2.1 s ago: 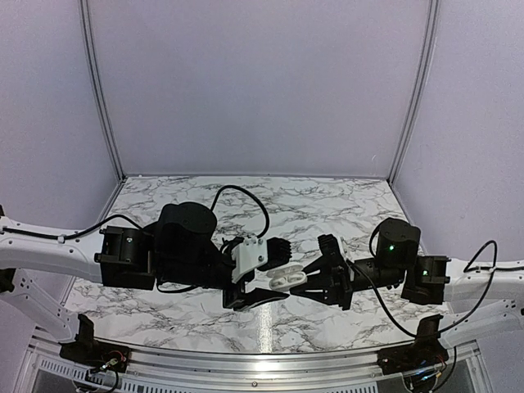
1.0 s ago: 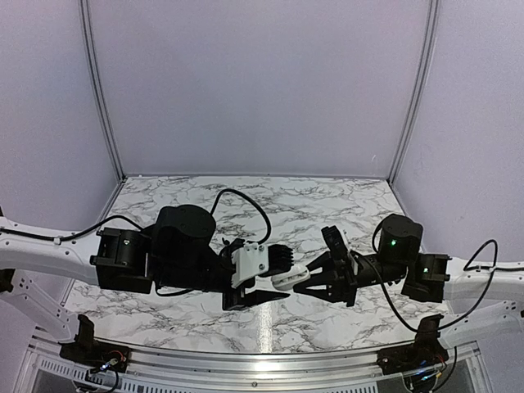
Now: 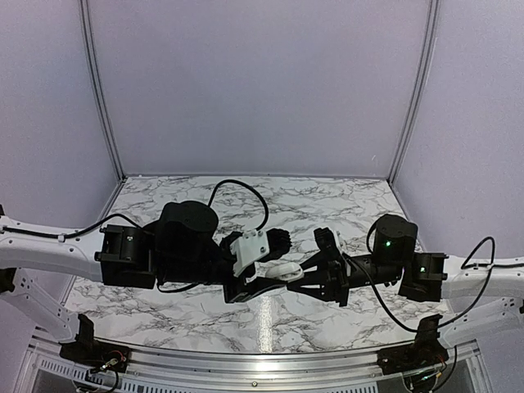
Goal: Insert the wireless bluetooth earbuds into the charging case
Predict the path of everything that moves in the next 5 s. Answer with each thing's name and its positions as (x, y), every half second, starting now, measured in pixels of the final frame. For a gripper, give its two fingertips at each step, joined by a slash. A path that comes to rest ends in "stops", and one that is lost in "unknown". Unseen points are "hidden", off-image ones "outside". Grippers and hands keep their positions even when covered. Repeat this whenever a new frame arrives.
robot's left gripper: (278, 256)/(284, 282) (277, 254)/(283, 278) (272, 245)/(280, 268) (265, 238)/(271, 264) (274, 251)/(278, 281) (279, 250)/(284, 278) (280, 249)/(286, 275) (280, 248)/(286, 274) (279, 249)/(285, 276) (271, 246)/(275, 282) (274, 261)/(276, 299)

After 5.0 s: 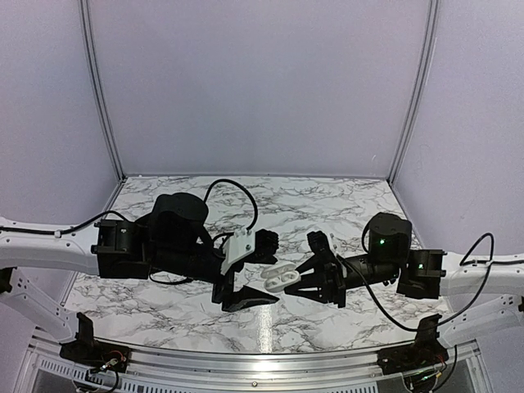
robot's left gripper: (275, 262)/(276, 300) (280, 273)/(277, 309) (282, 272)/(282, 306) (272, 259)/(274, 291) (269, 251)/(273, 281) (263, 242)/(271, 270) (244, 229)/(251, 254) (262, 270)/(263, 286) (265, 267)/(267, 280) (265, 269)/(267, 279) (265, 273)/(267, 281)

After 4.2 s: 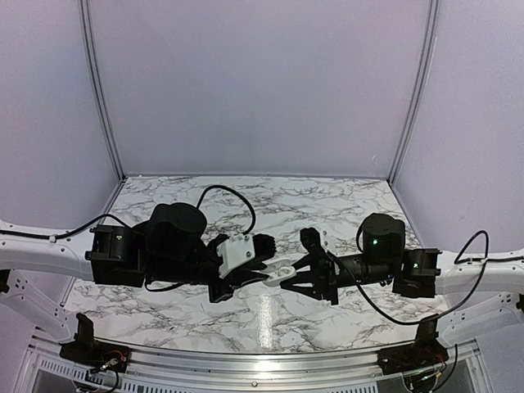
white earbud charging case: (278, 273) (278, 275) (278, 277) (279, 278) (279, 277) (280, 277) (280, 278) (279, 280) (279, 278) (278, 275) (280, 257)
robot's left gripper: (265, 268)/(266, 278) (265, 270)/(267, 280) (265, 277)/(266, 280) (266, 284)/(266, 284) (267, 288)/(267, 288) (262, 269)/(264, 283) (245, 255)/(252, 294) (265, 275)/(266, 314) (271, 268)/(275, 301) (268, 269)/(271, 289) (248, 248)/(261, 297)
robot's right gripper: (282, 285)/(282, 275) (282, 285)/(282, 276) (282, 288)/(282, 278) (283, 293)/(283, 283) (284, 297)/(284, 287) (284, 289)/(284, 279) (283, 291)/(283, 281) (280, 289)/(279, 279) (283, 283)/(282, 275) (280, 281)/(279, 273) (282, 267)/(283, 260)

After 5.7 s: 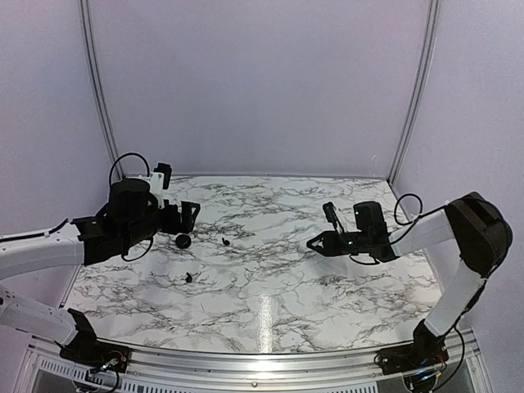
round black earbud charging case: (183, 242) (183, 242) (183, 242) hidden hidden hidden (202, 227) (221, 206) (223, 196) (226, 197) (231, 199)
robot's left gripper: (168, 204)/(199, 208) (154, 227)/(182, 226) (158, 236)/(185, 236) (163, 238)/(188, 240) (175, 240)/(194, 243) (177, 241)/(192, 243) (194, 223)/(208, 224) (216, 209)/(229, 203) (220, 203)/(231, 195) (225, 203)/(235, 194) (230, 205)/(240, 195)
robot's right gripper: (309, 244)/(313, 244) (309, 239)/(313, 239) (312, 238)/(322, 238) (322, 222)/(338, 222) (325, 219)/(339, 219) (317, 224)/(329, 223) (290, 234)/(300, 231) (251, 226)/(265, 219) (232, 219)/(251, 211) (229, 213)/(247, 206) (228, 209)/(242, 203)

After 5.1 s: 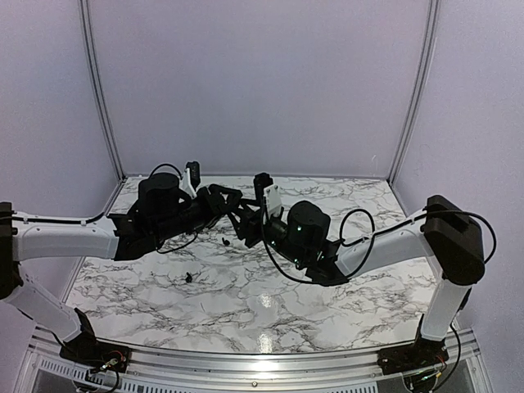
round black earbud charging case: (232, 199) (234, 199) (238, 202) (253, 206) (251, 217) (247, 233) (247, 235) (249, 238) (251, 257) (256, 264) (260, 268)
robot's left gripper: (231, 205)/(240, 195) (232, 204)/(241, 195) (231, 209)/(246, 197) (214, 200)/(229, 200) (235, 227)/(237, 251) (235, 228)/(236, 247) (241, 235)/(242, 245) (242, 238)/(242, 247) (243, 256)/(244, 264) (248, 262)/(249, 271) (252, 266)/(253, 274)
robot's right gripper: (228, 209)/(241, 202) (233, 206)/(239, 203) (238, 209)/(244, 206) (250, 216)/(256, 211) (253, 225)/(255, 217) (250, 242)/(250, 233) (249, 245)/(249, 236) (250, 258)/(250, 238) (266, 270)/(267, 246) (266, 282)/(267, 262) (263, 281)/(264, 267)

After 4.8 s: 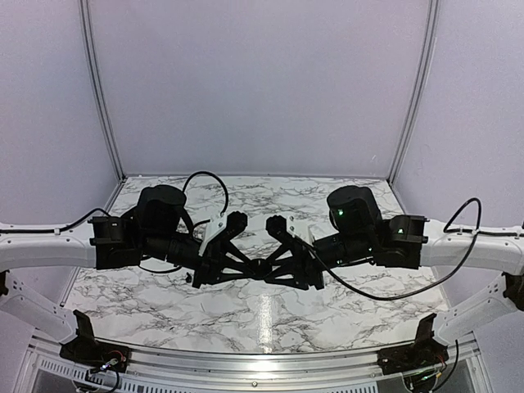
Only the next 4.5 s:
round black earbud charging case: (259, 269) (261, 267) (261, 267) (260, 266) (260, 265) (262, 264) (270, 263) (289, 251) (302, 243) (303, 242)
robot's left gripper: (252, 267)/(252, 275) (255, 265)/(255, 273) (255, 267)/(255, 275) (254, 263)/(254, 271) (253, 261)/(253, 270) (252, 254)/(253, 269) (243, 233)/(249, 247) (209, 210)/(222, 218) (198, 231)/(210, 232) (185, 251)/(197, 252)
robot's right gripper: (266, 281)/(266, 265) (261, 280)/(262, 268) (261, 280)/(261, 272) (260, 277)/(261, 269) (261, 277)/(262, 268) (262, 276)/(262, 268) (268, 285)/(267, 276) (291, 264)/(292, 258) (302, 256)/(303, 250) (302, 256)/(303, 250)

